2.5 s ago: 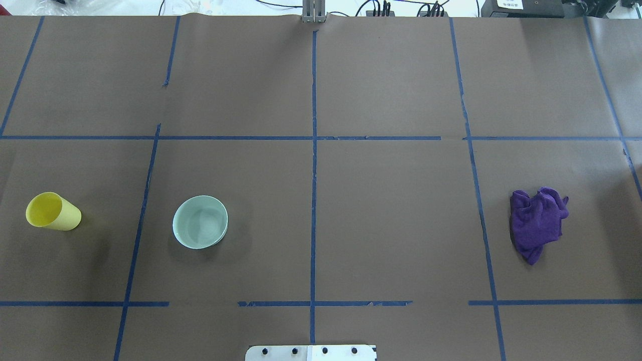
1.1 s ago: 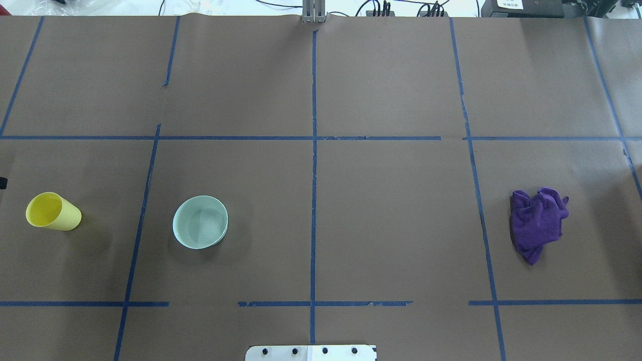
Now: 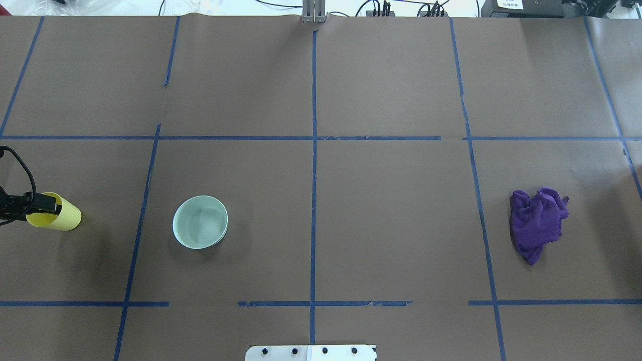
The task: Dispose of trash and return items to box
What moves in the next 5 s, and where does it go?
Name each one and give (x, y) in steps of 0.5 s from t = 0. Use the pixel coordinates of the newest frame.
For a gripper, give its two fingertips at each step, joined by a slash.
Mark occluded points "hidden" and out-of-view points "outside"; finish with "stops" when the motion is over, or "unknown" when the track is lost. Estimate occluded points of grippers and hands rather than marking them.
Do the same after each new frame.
yellow plastic cup: (53, 212) (57, 211) (56, 207) (44, 192) (34, 178) hidden hidden hidden hidden hidden hidden
crumpled purple cloth: (537, 222) (537, 222) (537, 222) (537, 222) (537, 222) (537, 222) (540, 220) (554, 212) (568, 204) (579, 198) hidden
robot's left gripper: (30, 215)/(62, 210) (39, 214)/(59, 211) (49, 213)/(50, 212) (34, 197)/(36, 197) outside outside outside outside outside outside outside
robot's right gripper: outside outside outside outside (609, 158)/outside (550, 186)/(585, 195) (521, 216)/(557, 224) (531, 227)/(557, 232) (559, 219)/(562, 220) (602, 189)/(606, 189) outside

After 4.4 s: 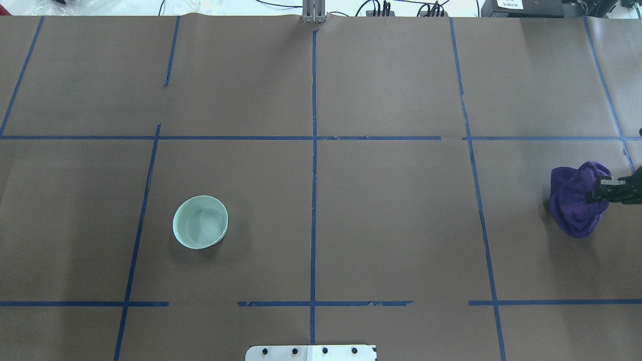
robot's left gripper: outside outside outside outside outside outside (6, 162)/(40, 163) (68, 181)/(101, 178) (105, 198)/(139, 193) (132, 203)/(167, 198) (163, 216)/(200, 212)
robot's right gripper: (588, 197)/(592, 198) outside outside outside outside outside outside outside outside outside outside

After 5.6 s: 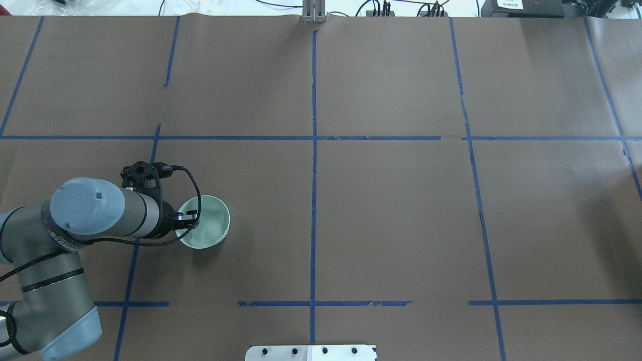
pale green bowl: (203, 222) (177, 195) (152, 169) (96, 146) hidden hidden hidden hidden hidden hidden hidden
robot's left gripper: (177, 224)/(196, 222) (185, 222)/(186, 221) (150, 184)/(152, 184) (69, 144)/(70, 144) outside outside outside outside outside outside outside

